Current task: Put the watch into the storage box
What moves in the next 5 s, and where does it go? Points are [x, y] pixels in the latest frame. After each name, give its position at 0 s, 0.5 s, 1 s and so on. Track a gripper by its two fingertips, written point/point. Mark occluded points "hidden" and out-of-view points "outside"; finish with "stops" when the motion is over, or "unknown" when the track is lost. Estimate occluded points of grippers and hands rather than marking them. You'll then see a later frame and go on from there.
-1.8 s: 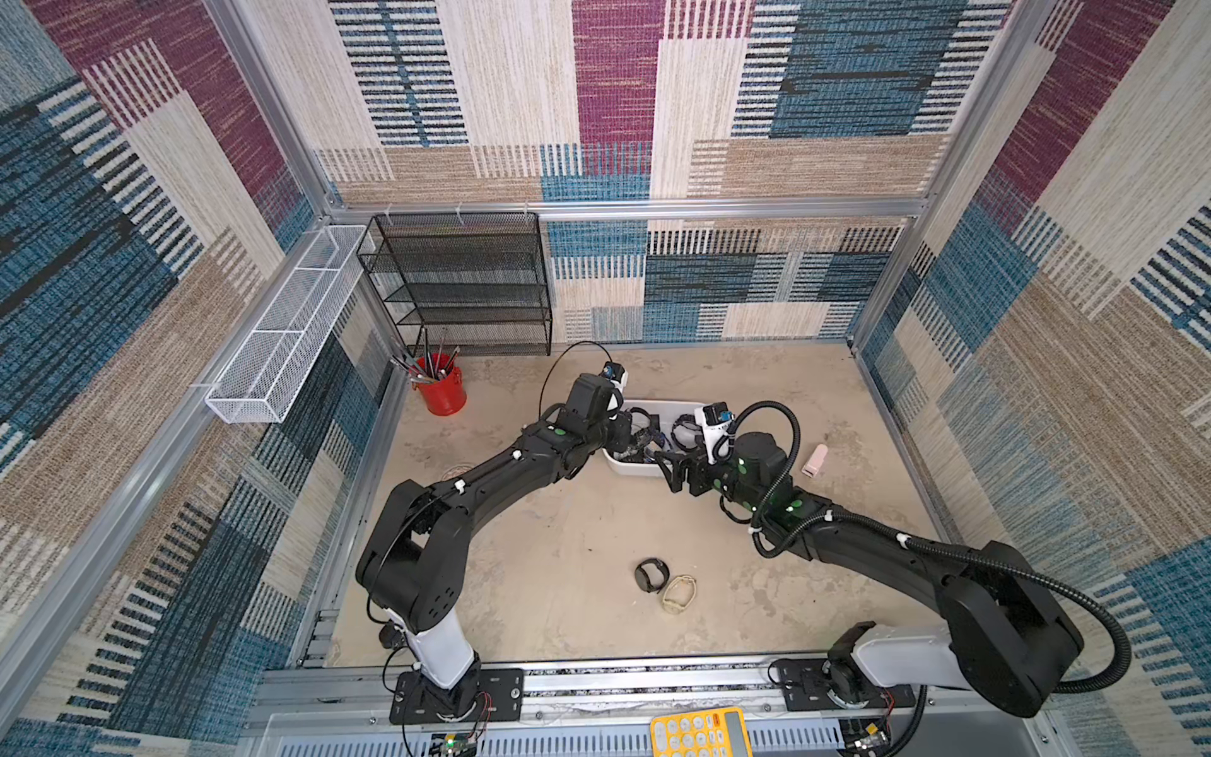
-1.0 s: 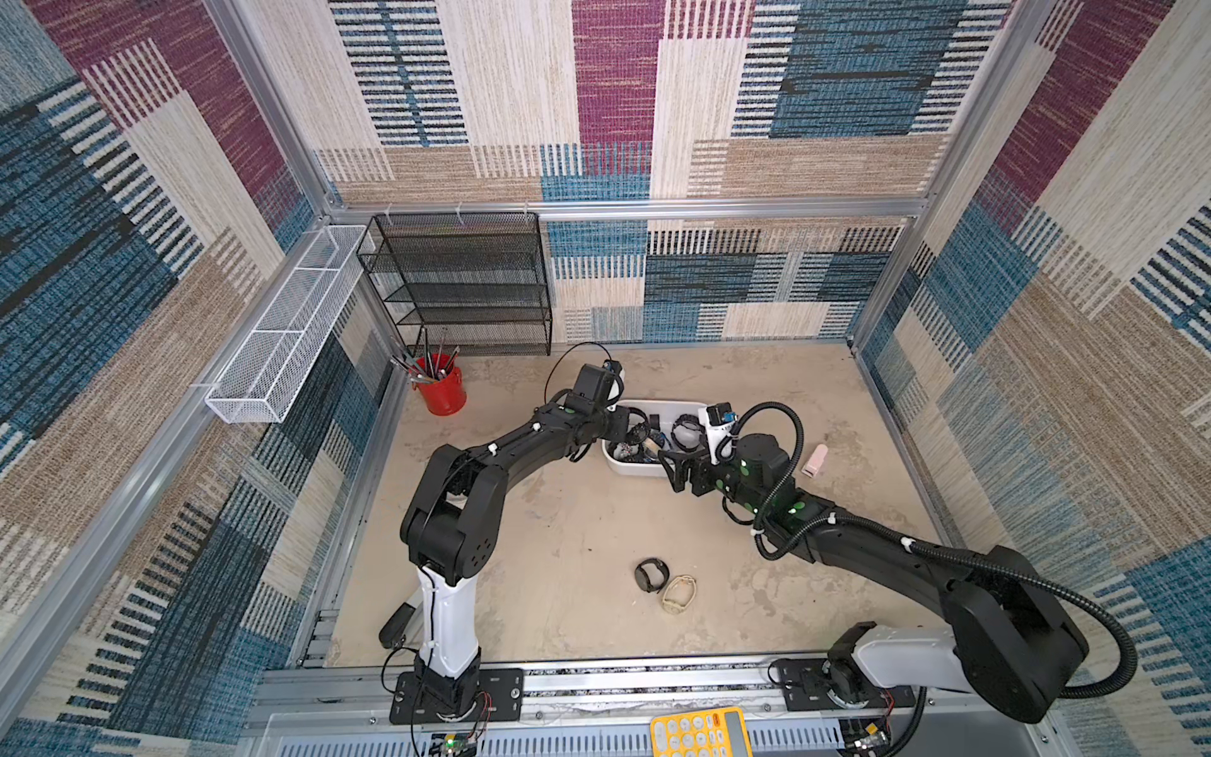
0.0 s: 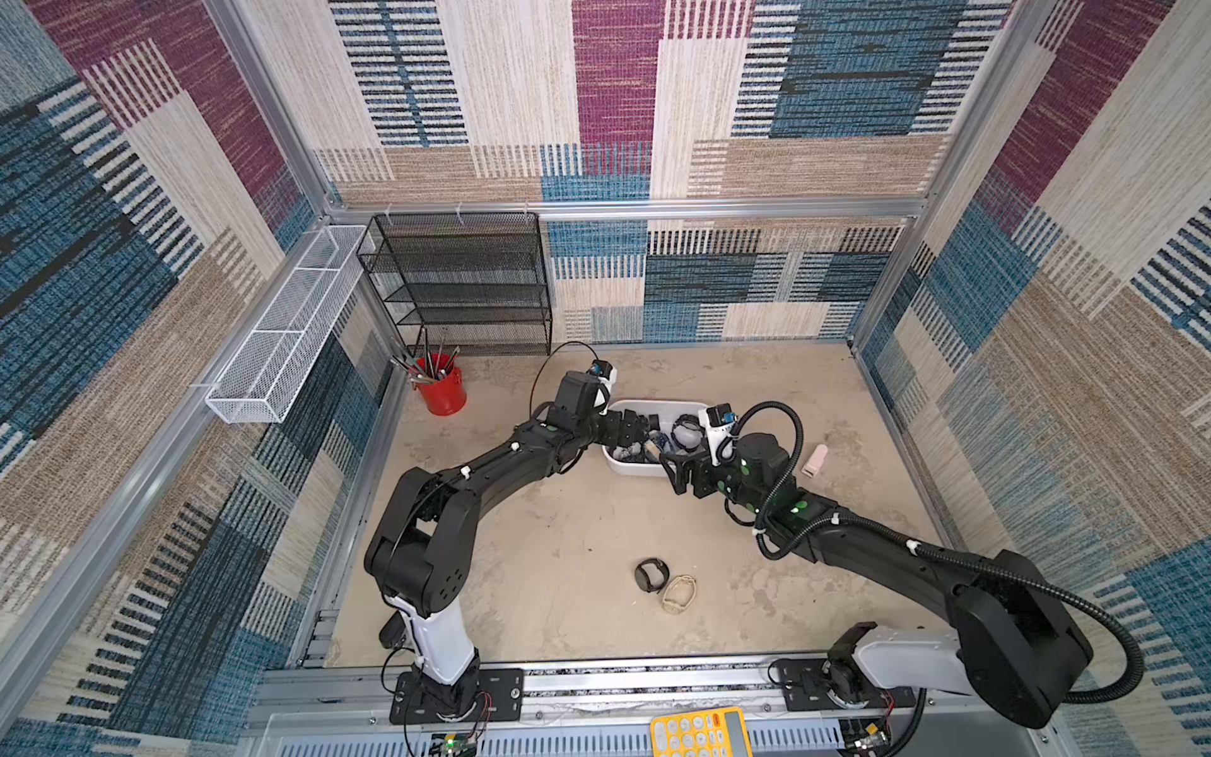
beige watch: [677, 592] [677, 592] [677, 592] [677, 592] [677, 592] [679, 588] [685, 567] [673, 527] [658, 469] [655, 445] [655, 445]
robot's left gripper: [599, 413]/[638, 421] [588, 429]/[631, 437] [582, 441]/[624, 448] [579, 447]/[621, 455] [578, 451]/[620, 458] [577, 465]/[618, 473] [573, 477]/[614, 484] [576, 482]/[615, 490] stops
robot's right gripper: [661, 457]/[700, 442] [672, 483]/[708, 470] [676, 548]/[705, 538] [687, 570]/[710, 564] [686, 586]/[701, 582] [686, 580]/[688, 579] [692, 559]/[694, 559] [679, 525]/[681, 524] [663, 463]/[665, 463] [660, 433]/[662, 433] [665, 433]/[667, 433]

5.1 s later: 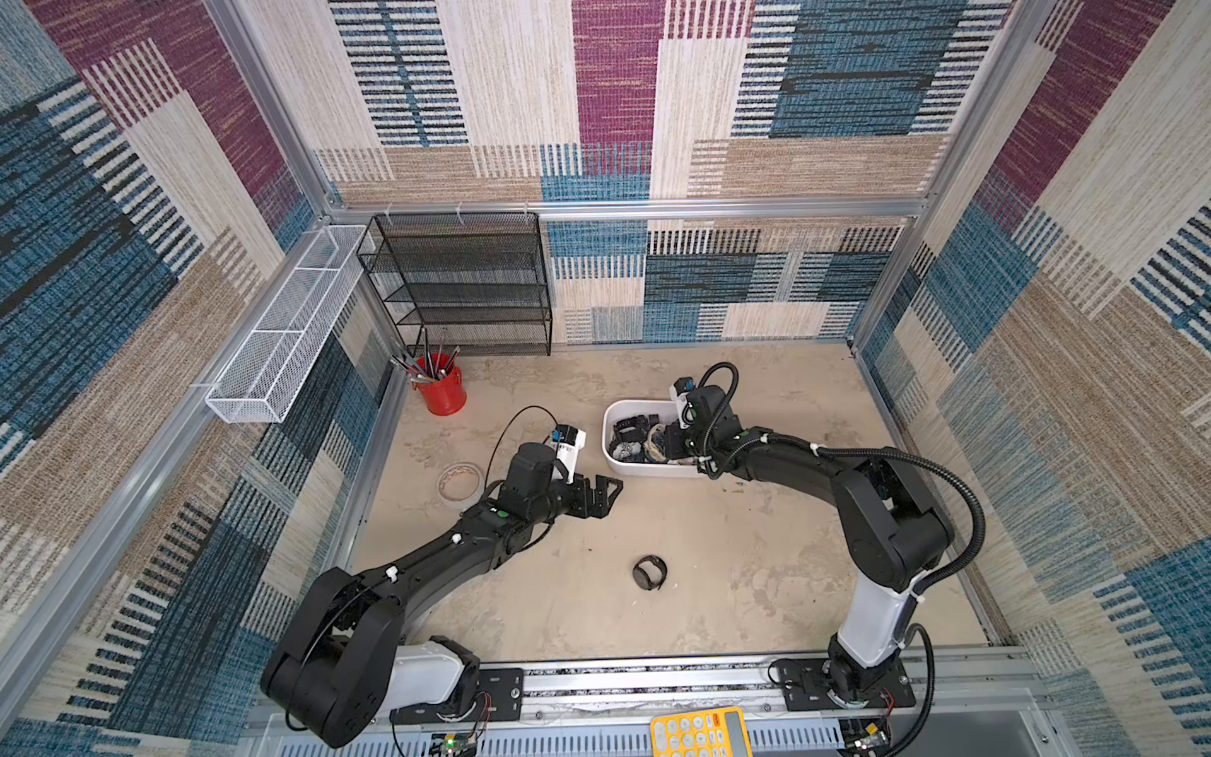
black watch: [649, 572] [649, 572] [649, 572] [649, 572] [649, 572] [649, 570] [652, 557] [670, 532] [681, 484] [688, 445] [691, 433]
robot's left gripper: [584, 478]/[622, 485] [584, 479]/[622, 485] [588, 481]/[624, 486] [611, 517]/[643, 531] [622, 537]/[647, 553] [633, 547]/[648, 558] [643, 551]/[645, 552] [661, 524]/[662, 525] [679, 473]/[681, 474] [678, 436]/[680, 437] [681, 427]/[682, 428]
robot's right gripper: [666, 434]/[668, 434] [653, 421]/[688, 416] [673, 455]/[711, 444] [680, 445]/[720, 435] [695, 444]/[737, 436] [697, 446]/[739, 438] [698, 448]/[741, 440] [701, 456]/[743, 448] stops

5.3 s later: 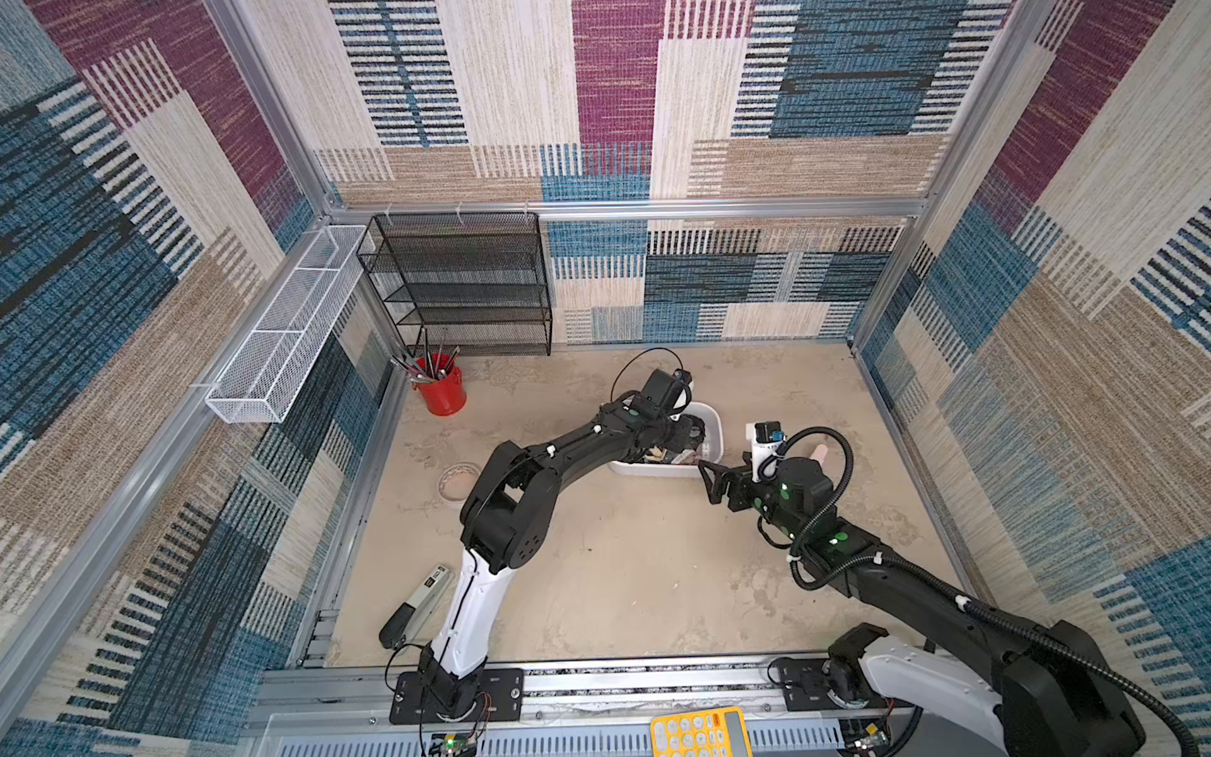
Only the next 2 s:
robot's left gripper: [678, 429]/[682, 430] [658, 421]/[698, 435] [619, 397]/[665, 411] [484, 460]/[539, 465] [447, 467]/[497, 463]
robot's right gripper: [701, 463]/[742, 455] [698, 459]/[741, 451] [707, 444]/[751, 438] [758, 450]/[813, 451] [789, 447]/[842, 453]

